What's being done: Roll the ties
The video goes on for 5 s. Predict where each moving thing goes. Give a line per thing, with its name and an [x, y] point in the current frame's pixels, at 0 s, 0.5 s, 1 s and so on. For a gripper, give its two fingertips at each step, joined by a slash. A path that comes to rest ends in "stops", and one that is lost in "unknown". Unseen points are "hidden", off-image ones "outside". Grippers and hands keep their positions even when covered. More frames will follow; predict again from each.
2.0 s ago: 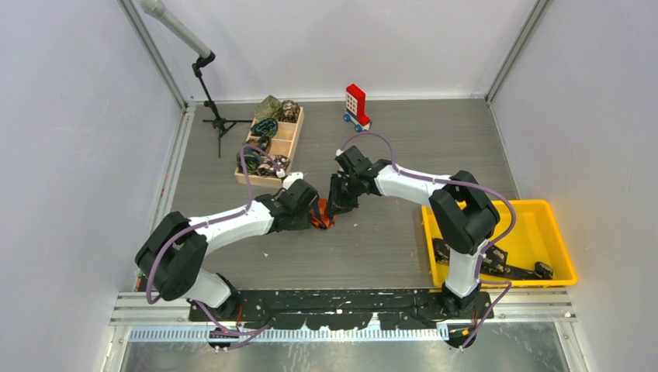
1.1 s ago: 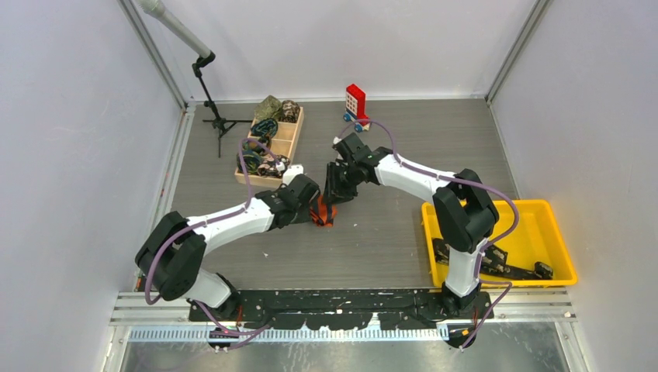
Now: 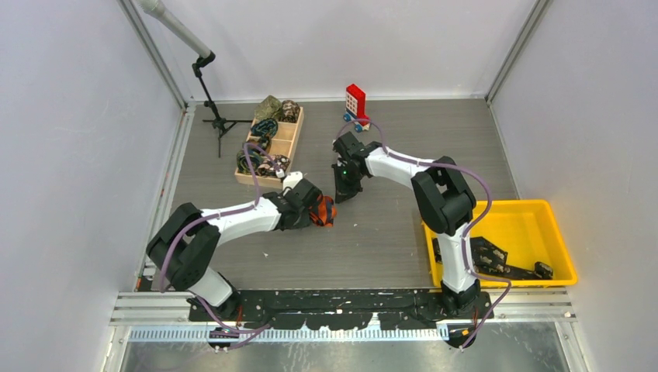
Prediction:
robot's left gripper: [298, 222]/[304, 221] [301, 219]/[307, 219] [298, 221]/[304, 220] [288, 202]/[312, 205] [297, 199]/[315, 204] [305, 205]/[320, 208] [307, 209]/[318, 210] [303, 214]/[314, 212] [302, 214]/[313, 210] [297, 214]/[315, 210] [285, 209]/[305, 204]
robot's right gripper: [337, 202]/[338, 202] [327, 208]/[328, 208] [329, 206]/[332, 206] [350, 198]/[357, 199] [352, 212]/[365, 215] [341, 216]/[357, 222] [320, 216]/[334, 226] [319, 214]/[327, 221] [318, 212]/[323, 216] stops

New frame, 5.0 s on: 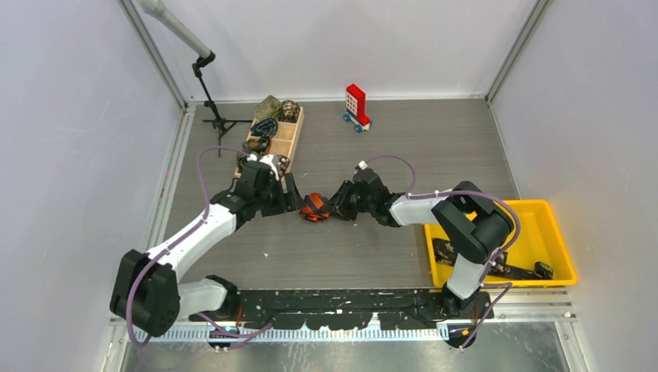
rolled orange and navy striped tie: [315, 208] [312, 189] [307, 145] [303, 134] [290, 132] [281, 136] [276, 139] stops
robot's left gripper: [285, 209]/[305, 204] [258, 205]/[282, 199] [219, 214]/[253, 207] [210, 224]/[244, 216] stops
robot's right gripper: [321, 209]/[325, 212] [319, 192]/[323, 194] [313, 147]/[317, 149] [308, 138]/[312, 139] [295, 135]/[299, 136] [285, 144]/[290, 144] [285, 145]/[289, 145] [282, 146]/[296, 145] [281, 110]/[298, 108] [326, 124]/[349, 122] [366, 189]/[390, 189]

